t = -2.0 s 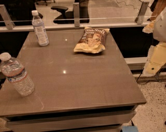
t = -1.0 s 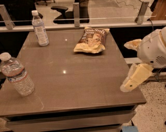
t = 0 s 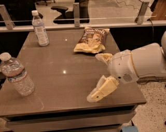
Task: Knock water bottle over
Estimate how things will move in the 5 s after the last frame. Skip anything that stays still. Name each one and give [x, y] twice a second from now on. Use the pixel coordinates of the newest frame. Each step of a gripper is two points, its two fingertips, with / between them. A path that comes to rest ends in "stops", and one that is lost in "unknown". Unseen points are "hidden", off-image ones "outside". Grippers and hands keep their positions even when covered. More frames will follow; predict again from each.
clear water bottle with red-edged label: [18, 76] [18, 76] [18, 76] [18, 76] [18, 76] [18, 76] [18, 76] [18, 76] [18, 76] [25, 70] [38, 64]
robot gripper with yellow fingers: [96, 56]/[88, 99] [87, 55]/[78, 97] [79, 55]/[67, 94] [69, 55]/[56, 92] [59, 55]/[42, 92] [49, 56]/[29, 93] [40, 57]/[16, 95] [31, 61]/[7, 96] [24, 67]/[8, 87] [29, 65]/[17, 80] [42, 61]/[34, 73]

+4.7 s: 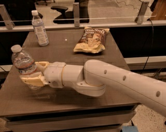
clear water bottle with red-edged label: [27, 68] [42, 64] [58, 61] [72, 60] [81, 64] [84, 66] [85, 67] [85, 68] [85, 68] [85, 68] [87, 61]
robot gripper with yellow fingers: [31, 64]/[20, 77] [47, 59]/[39, 73] [62, 56]/[55, 71] [75, 55]/[71, 69] [84, 57]/[81, 72] [86, 60]/[84, 74] [89, 61]/[88, 75] [89, 61]/[88, 76] [88, 58]/[87, 79] [88, 54]/[87, 81] [87, 47]/[88, 86]

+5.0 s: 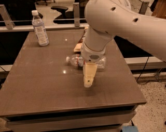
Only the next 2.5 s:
clear water bottle with red-edged label: [87, 61] [87, 57] [88, 55] stops
robot gripper with yellow fingers: [87, 47]/[88, 86] [89, 47]/[88, 87] [92, 47]/[91, 89] [104, 46]/[101, 88] [116, 44]/[110, 88] [122, 43]/[114, 87]

